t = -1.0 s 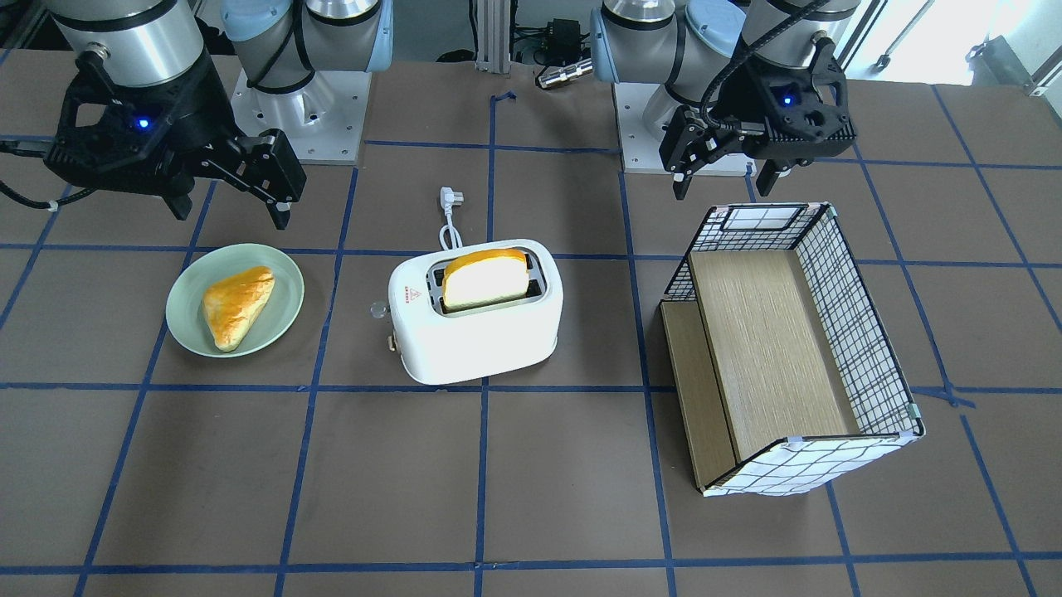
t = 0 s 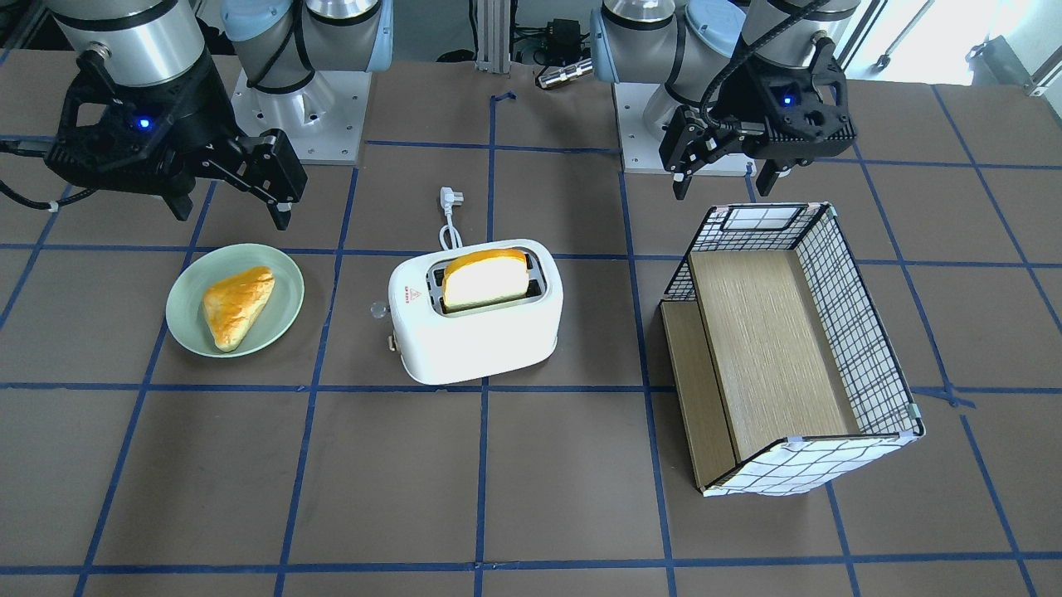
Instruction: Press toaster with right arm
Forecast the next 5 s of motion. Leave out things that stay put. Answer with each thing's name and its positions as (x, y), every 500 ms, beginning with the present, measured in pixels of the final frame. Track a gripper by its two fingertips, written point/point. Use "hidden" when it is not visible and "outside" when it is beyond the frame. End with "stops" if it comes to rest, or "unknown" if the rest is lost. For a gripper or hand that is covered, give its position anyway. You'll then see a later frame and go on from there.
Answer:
toaster lever: (378, 308) (378, 308) (378, 308) (378, 308) (378, 308) (378, 308) (378, 308) (380, 322) (382, 331) (382, 324) (379, 312)
robot's right gripper: (285, 227)/(194, 217) (284, 228)/(194, 218) (287, 228)/(201, 219) (298, 244)/(285, 244) (333, 268)/(333, 268) (361, 286)/(360, 286) (375, 306)/(375, 306) (379, 324)/(379, 324) (381, 331)/(381, 331) (382, 333)/(382, 333) (357, 333)/(357, 333)

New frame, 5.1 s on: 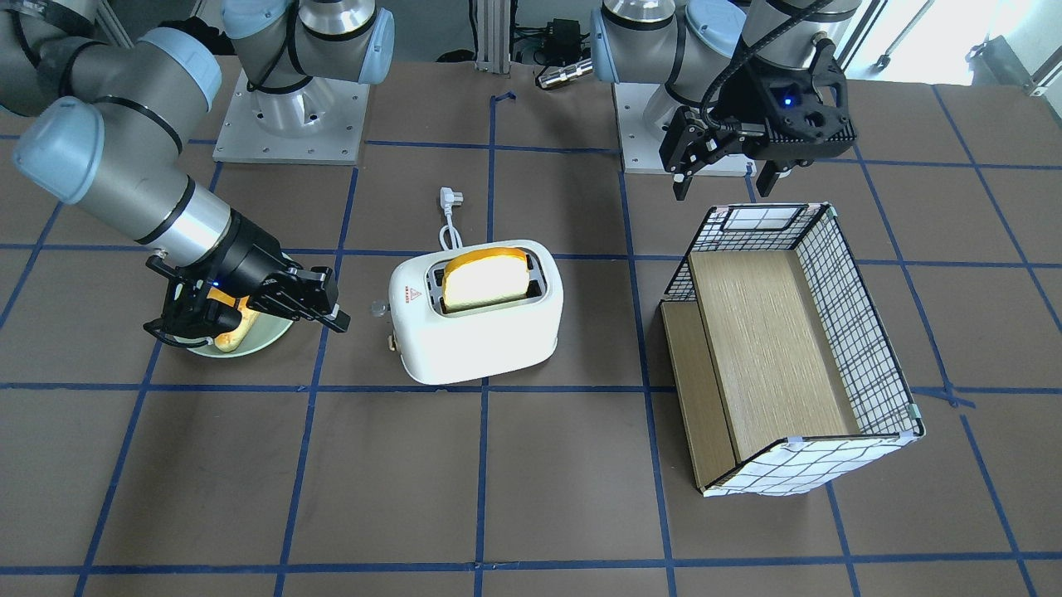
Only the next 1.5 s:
robot's right gripper: (345, 327)/(345, 327) (283, 276)/(282, 276) (234, 228)/(234, 228) (238, 238)/(185, 231)

